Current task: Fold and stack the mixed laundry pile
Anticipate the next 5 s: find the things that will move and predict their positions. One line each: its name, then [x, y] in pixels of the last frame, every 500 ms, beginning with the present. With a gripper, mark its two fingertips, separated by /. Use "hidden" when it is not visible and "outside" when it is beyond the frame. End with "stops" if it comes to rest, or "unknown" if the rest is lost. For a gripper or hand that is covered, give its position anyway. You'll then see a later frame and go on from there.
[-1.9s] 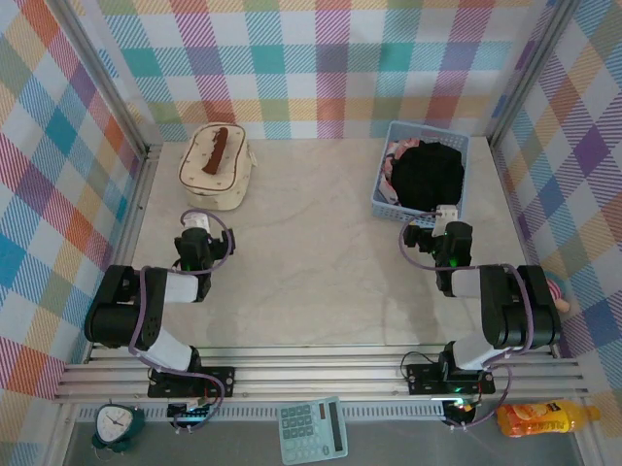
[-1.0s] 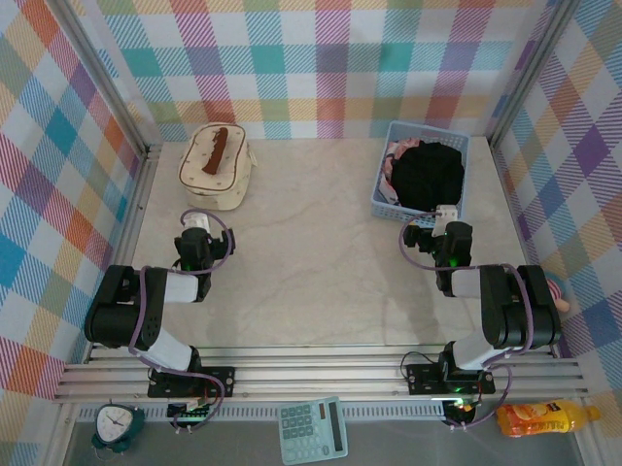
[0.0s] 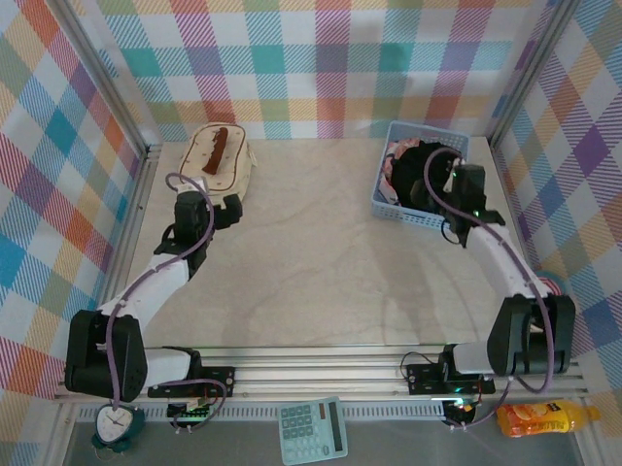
black T-shirt: [428, 176] [428, 176] [440, 175] [474, 182] [477, 190] [478, 189] [465, 158] [326, 205] [308, 233] [308, 233] [308, 227]
blue plastic basket: [421, 175] [421, 175] [433, 175] [468, 181] [476, 187] stops
pink patterned garment: [417, 177] [417, 177] [430, 176] [465, 182] [472, 188] stops
robot's left gripper: [199, 207]/[232, 199] [243, 232]/[273, 222] [253, 236]/[283, 227] [261, 236]/[293, 228] [272, 229]/[303, 222] [273, 231]/[305, 224] [276, 232]/[308, 225] [235, 216]/[268, 204] [238, 253]/[269, 244] [253, 277]/[271, 270] [260, 261]/[260, 261]
robot's right gripper: [419, 190]/[446, 199] [371, 189]/[391, 193] [377, 189]/[382, 190] [424, 196]/[430, 198] [460, 182]/[480, 193] [472, 182]/[473, 182] [473, 105]/[473, 106] [364, 120]/[366, 120] [355, 227]/[377, 230] [312, 294]/[332, 289] [338, 275]/[339, 275]

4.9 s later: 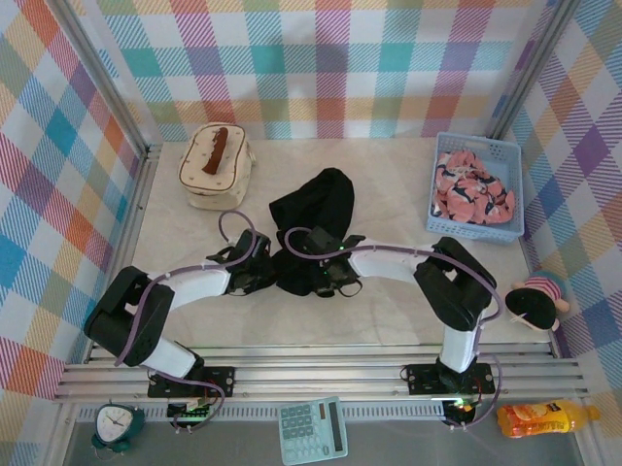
black T-shirt: [308, 233] [308, 202] [310, 178] [321, 153] [352, 133] [326, 220] [320, 249] [320, 249] [319, 260] [319, 269] [319, 269]
robot's left gripper: [265, 267]/[265, 267] [213, 188]/[213, 188] [179, 105]/[179, 105] [219, 40]/[220, 40] [201, 66]/[202, 66] [207, 202]/[227, 199] [244, 200]/[260, 195] [258, 249]/[275, 244] [246, 275]/[271, 268] [252, 210]/[272, 206] [250, 208]/[276, 202]
robot's right gripper: [326, 283]/[326, 283] [412, 188]/[413, 188] [430, 119]/[431, 119] [437, 44]/[438, 44] [471, 62]/[472, 62] [418, 211]/[431, 212] [399, 209]/[409, 213] [372, 226]/[385, 231] [385, 259]/[401, 264] [375, 194]/[392, 197] [351, 191]/[367, 195]

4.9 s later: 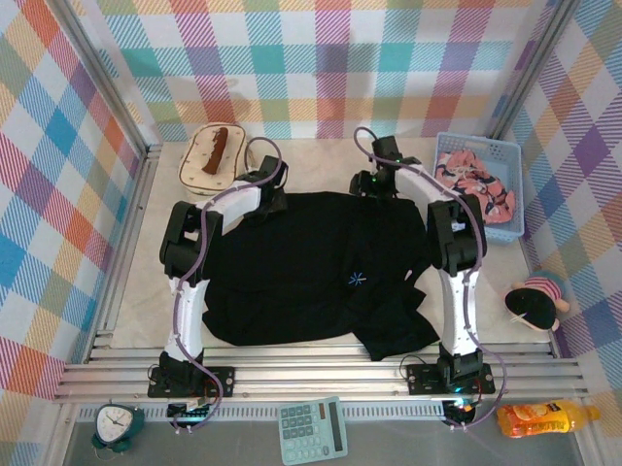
robot's left gripper: [252, 208]/[275, 203] [254, 201]/[269, 197] [261, 193]/[261, 193] [231, 243]/[256, 239] [229, 231]/[260, 225] [235, 258]/[261, 251] [249, 246]/[275, 239] [267, 241]/[268, 241] [261, 211]/[264, 211] [261, 224]/[271, 224] [248, 236]/[268, 236]
robot's right gripper: [354, 191]/[370, 195] [353, 196]/[354, 196] [362, 177]/[362, 177] [369, 263]/[381, 264] [344, 228]/[362, 230] [341, 237]/[344, 237] [347, 225]/[348, 225] [359, 218]/[360, 218] [372, 197]/[372, 197] [373, 204]/[374, 204] [377, 203]/[378, 203]

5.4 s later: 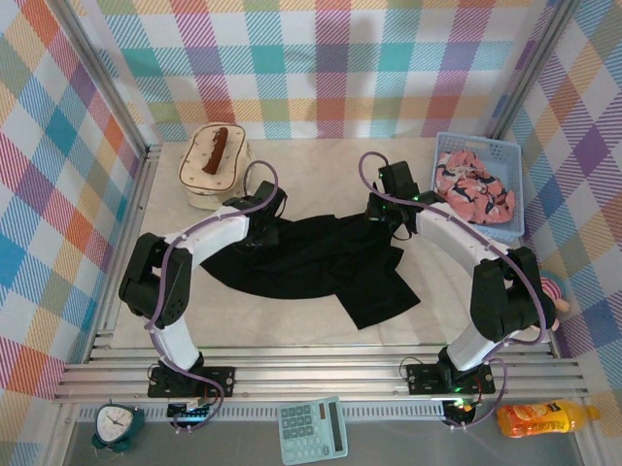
black T-shirt: [313, 259] [313, 259] [307, 252] [303, 251] [302, 251] [302, 252] [303, 253] [305, 253] [310, 249] [327, 242] [322, 247]
robot's left gripper: [254, 238]/[265, 237] [262, 240]/[262, 240] [234, 211]/[236, 211] [231, 224]/[253, 219] [236, 243]/[256, 236] [235, 256]/[246, 252] [230, 268]/[245, 263] [248, 259]/[260, 255] [269, 262]/[277, 259] [271, 287]/[284, 284] [257, 227]/[280, 220]
robot's right gripper: [377, 206]/[378, 206] [377, 206]/[378, 206] [407, 205]/[408, 205] [392, 207]/[399, 209] [336, 202]/[349, 204] [349, 201]/[350, 201] [345, 205]/[355, 203] [340, 219]/[349, 216] [351, 202]/[351, 201] [379, 141]/[395, 139] [350, 227]/[365, 225]

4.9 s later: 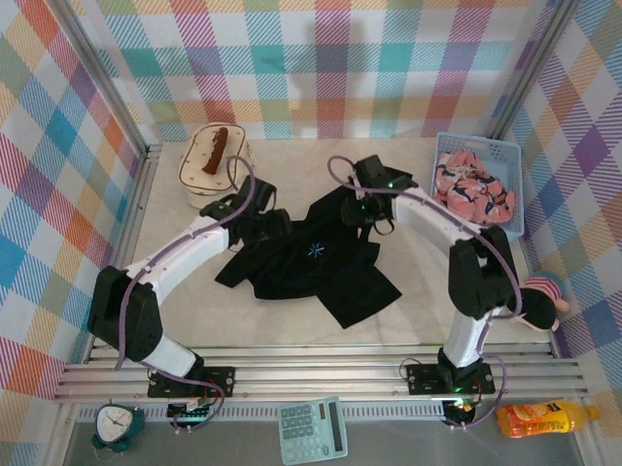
black T-shirt: [322, 248] [325, 247] [344, 242] [340, 238] [338, 237] [335, 237] [332, 238] [331, 238] [338, 238] [340, 238] [335, 228]
robot's left gripper: [261, 232]/[284, 225] [267, 240]/[284, 235] [278, 197]/[278, 197] [240, 159]/[270, 156] [262, 223]/[290, 217] [255, 243]/[283, 238] [255, 231]/[285, 225] [292, 196]/[312, 192] [274, 173]/[292, 165] [272, 191]/[296, 183] [273, 194]/[295, 185]
robot's right gripper: [350, 215]/[366, 212] [359, 255]/[372, 257] [405, 255]/[415, 257] [406, 250]/[419, 253] [392, 218]/[404, 222] [366, 200]/[377, 203] [359, 186]/[376, 190] [384, 231]/[395, 233] [408, 251]/[422, 257] [379, 221]/[395, 226] [367, 200]/[384, 206]

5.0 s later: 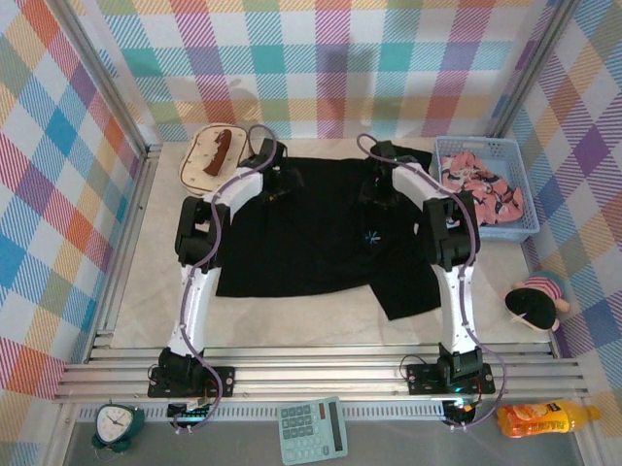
black T-shirt: [335, 228] [334, 210] [333, 210] [329, 212] [329, 215] [329, 218] [329, 219] [331, 214] [333, 199] [335, 200] [350, 149]
robot's left gripper: [273, 195]/[295, 185] [264, 176]/[289, 163] [260, 215]/[288, 203] [251, 243]/[280, 231] [247, 240]/[276, 228] [236, 245]/[265, 232] [201, 277]/[228, 261] [210, 266]/[210, 266] [219, 234]/[219, 234] [230, 192]/[230, 192] [208, 142]/[208, 142]
robot's right gripper: [367, 201]/[384, 206] [369, 191]/[392, 197] [383, 267]/[396, 268] [356, 300]/[371, 300] [408, 288]/[428, 297] [418, 299]/[427, 304] [428, 287]/[429, 287] [428, 272]/[429, 272] [446, 236]/[447, 236] [433, 203]/[434, 204] [463, 104]/[463, 104]

